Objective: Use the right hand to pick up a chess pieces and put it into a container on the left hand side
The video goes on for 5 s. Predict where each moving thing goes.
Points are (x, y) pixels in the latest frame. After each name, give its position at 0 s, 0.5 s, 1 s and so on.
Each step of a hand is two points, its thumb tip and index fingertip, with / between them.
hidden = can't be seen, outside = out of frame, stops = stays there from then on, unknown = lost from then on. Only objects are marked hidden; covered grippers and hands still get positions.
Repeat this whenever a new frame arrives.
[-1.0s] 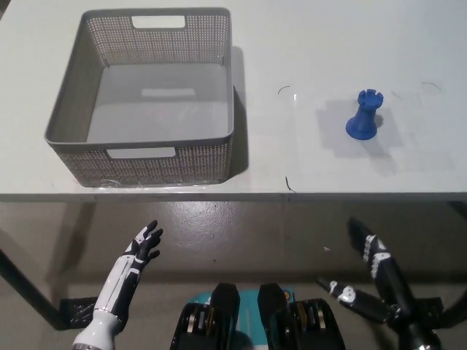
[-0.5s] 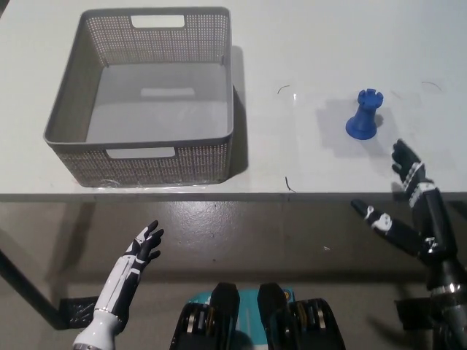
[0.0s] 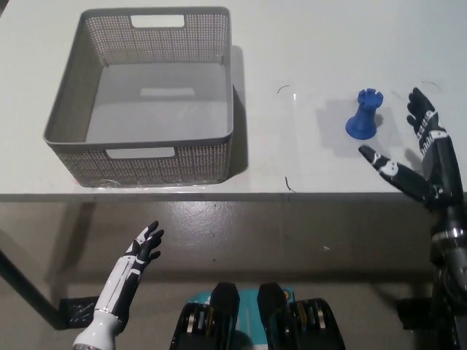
blue rook chess piece: (364, 115) (364, 115) (364, 115) (364, 115) (365, 115) (364, 115) (377, 124) (387, 127) (367, 85) (296, 30) (189, 19)
left robot hand: (158, 239)/(156, 223) (160, 241)/(158, 225) (161, 242)/(160, 225) (162, 241)/(161, 225) (163, 241)/(162, 224) (165, 239)/(165, 222) (169, 235)/(168, 218) (170, 231)/(170, 214) stops
right robot hand: (361, 149)/(416, 90) (355, 106)/(404, 63) (353, 95)/(398, 63) (351, 81)/(396, 52) (342, 105)/(384, 78) (339, 111)/(381, 83) (356, 110)/(372, 95) (372, 107)/(376, 95) (349, 73)/(362, 48) (275, 14)/(292, 0) (158, 12)/(174, 1)

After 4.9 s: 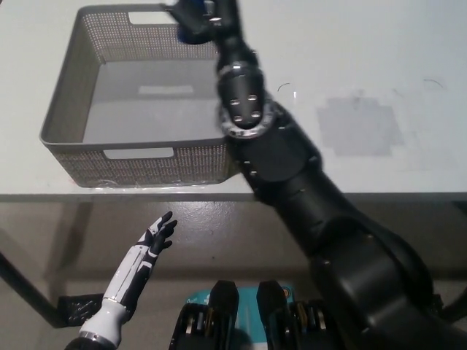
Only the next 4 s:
blue rook chess piece: (195, 12) (164, 47) (167, 79) (182, 112) (183, 106) (183, 93) (178, 86) (186, 74) (190, 66)
left robot hand: (171, 230)/(171, 213) (172, 229)/(173, 212) (175, 226)/(176, 209) (176, 224)/(177, 207) (177, 223)/(178, 206) (175, 229)/(177, 212) (173, 245)/(174, 229) stops
right robot hand: (163, 7)/(182, 0) (135, 36)/(141, 3) (135, 64)/(141, 12) (129, 77)/(148, 13) (128, 7)/(164, 0) (248, 62)/(294, 0) (339, 211)/(386, 139) (351, 284)/(389, 225) (345, 288)/(381, 231)

